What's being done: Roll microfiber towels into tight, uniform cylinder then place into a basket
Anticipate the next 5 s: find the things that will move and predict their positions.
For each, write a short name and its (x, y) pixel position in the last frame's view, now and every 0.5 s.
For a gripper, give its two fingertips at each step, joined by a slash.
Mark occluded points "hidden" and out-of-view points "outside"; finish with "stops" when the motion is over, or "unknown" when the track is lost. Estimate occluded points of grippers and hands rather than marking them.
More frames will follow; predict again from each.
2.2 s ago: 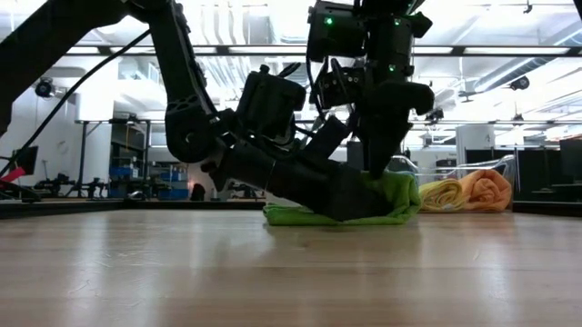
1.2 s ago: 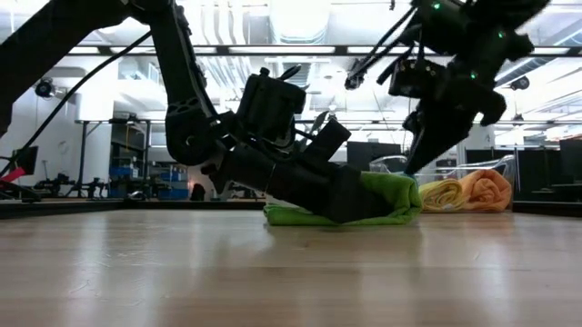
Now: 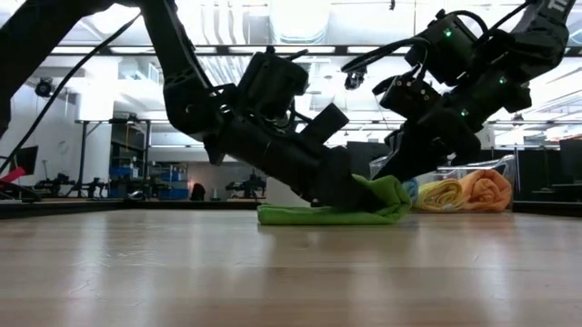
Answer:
green microfiber towel: (346, 205) (338, 203) (335, 201) (335, 201) (334, 200) (334, 200) (334, 200) (338, 201) stops
robot's left gripper: (380, 204)/(380, 204) (367, 194)/(373, 194) (347, 176)/(354, 175) (353, 195)/(361, 195) (350, 178)/(353, 171) (341, 196)/(348, 198) (344, 191)/(344, 191) (359, 209)/(359, 209) (356, 212)/(356, 212) (371, 205)/(371, 205) (360, 214)/(360, 214)
robot's right gripper: (370, 186)/(370, 186) (359, 177)/(359, 177) (353, 171)/(353, 171) (351, 167)/(351, 167) (349, 165)/(349, 165) (348, 163)/(348, 163) (347, 162)/(347, 162) (349, 166)/(349, 166) (385, 188)/(385, 188) (365, 189)/(365, 189) (358, 180)/(358, 180)

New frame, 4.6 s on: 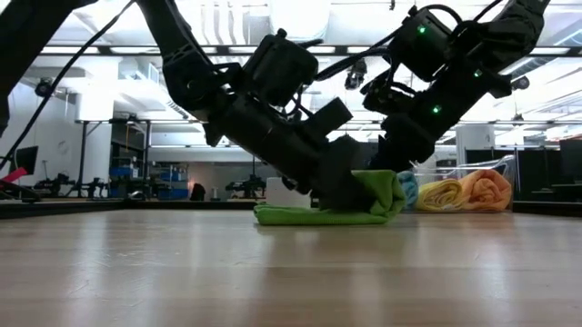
green microfiber towel: (344, 203) (339, 203) (339, 202) (334, 202) (328, 203) (320, 206) (321, 202) (317, 205) (314, 208) stops
robot's left gripper: (373, 206)/(373, 206) (357, 214)/(357, 214) (352, 194)/(352, 194) (338, 196)/(338, 196) (339, 212)/(339, 212) (331, 212)/(331, 212) (322, 194)/(322, 194) (309, 170)/(309, 170) (330, 187)/(330, 187) (331, 196)/(331, 196) (302, 191)/(302, 191)
robot's right gripper: (361, 186)/(361, 186) (358, 180)/(358, 180) (358, 180)/(358, 180) (356, 179)/(356, 179) (342, 184)/(342, 184) (328, 195)/(328, 195) (328, 199)/(328, 199) (321, 207)/(321, 207) (317, 210)/(317, 210) stops

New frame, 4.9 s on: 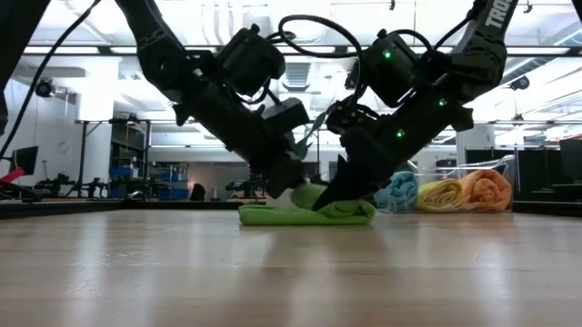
robot's left gripper: (313, 188)/(313, 188) (309, 184)/(309, 184) (313, 150)/(313, 150) (325, 181)/(325, 181) (322, 198)/(322, 198) (314, 210)/(314, 210) stops
robot's right gripper: (316, 209)/(316, 209) (317, 210)/(317, 210) (317, 209)/(317, 209) (314, 207)/(314, 207) (314, 207)/(314, 207) (314, 206)/(314, 206) (320, 166)/(321, 166) (379, 170)/(390, 176) (399, 192)/(415, 200) (401, 198)/(419, 210) (369, 199)/(386, 216)

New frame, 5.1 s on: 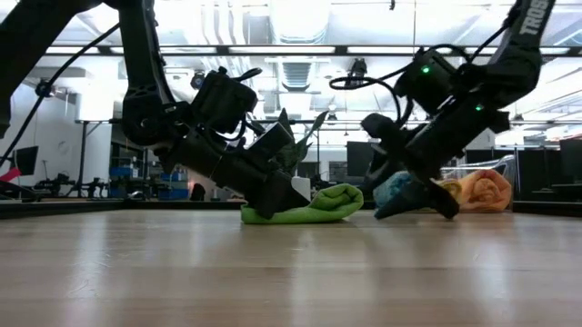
green microfiber towel: (311, 206) (309, 205) (308, 205) (305, 204) (306, 205) (308, 206) (314, 206) (333, 205) (364, 203) (396, 201) (409, 199)
robot's left gripper: (313, 214)/(313, 214) (312, 215)/(312, 215) (312, 215)/(312, 215) (312, 215)/(312, 215) (312, 216)/(312, 216) (311, 216)/(311, 216) (313, 214)/(313, 214) (313, 148)/(313, 148) (317, 169)/(317, 169) (376, 200)/(376, 200) (375, 203)/(375, 203)
robot's right gripper: (358, 199)/(376, 217) (341, 186)/(357, 207) (347, 181)/(365, 201) (326, 182)/(344, 201) (326, 174)/(343, 194) (330, 195)/(349, 214) (346, 209)/(353, 214) (377, 214)/(378, 215) (447, 195)/(447, 195) (455, 190)/(455, 190) (418, 175)/(418, 175)

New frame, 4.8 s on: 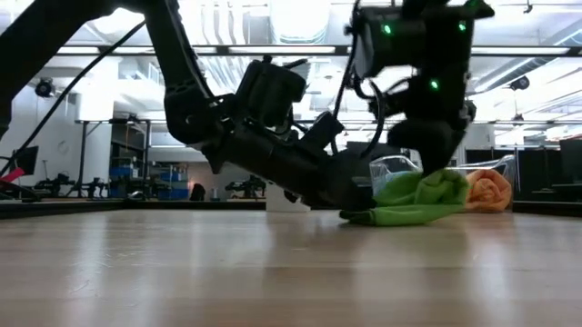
green microfiber towel: (415, 200) (401, 198) (388, 196) (375, 193) (373, 198) (370, 198) (388, 203) (388, 203) (383, 200) (374, 197) (364, 197)
robot's left gripper: (375, 206)/(375, 206) (371, 204)/(371, 204) (380, 221)/(380, 221) (364, 239)/(364, 239) (365, 237)/(365, 237) (364, 239)/(364, 239) (364, 238)/(364, 238) (363, 239)/(363, 239) (364, 239)/(364, 239) (364, 239)/(364, 239) (362, 219)/(362, 219)
robot's right gripper: (434, 185)/(434, 185) (408, 184)/(408, 184) (401, 185)/(401, 185) (368, 164)/(368, 164) (358, 180)/(358, 180) (344, 168)/(352, 170) (357, 156)/(362, 157) (454, 180)/(459, 176) (429, 223)/(429, 223) (396, 191)/(396, 191) (391, 187)/(391, 187)

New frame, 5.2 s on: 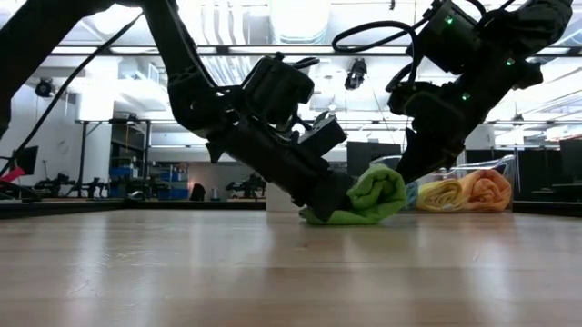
robot's left gripper: (357, 216)/(357, 216) (357, 200)/(357, 200) (341, 181)/(341, 181) (352, 203)/(352, 203) (361, 200)/(361, 200) (366, 218)/(366, 218) (364, 211)/(364, 211) (364, 203)/(364, 203) (342, 200)/(342, 200) (294, 202)/(294, 202) (298, 217)/(298, 217)
robot's right gripper: (391, 186)/(391, 186) (390, 186)/(390, 186) (388, 184)/(388, 184) (386, 182)/(387, 182) (382, 178)/(382, 178) (371, 180)/(371, 180) (360, 177)/(360, 177) (360, 177)/(360, 177) (359, 176)/(359, 176) (357, 174)/(357, 174) (350, 172)/(350, 172)

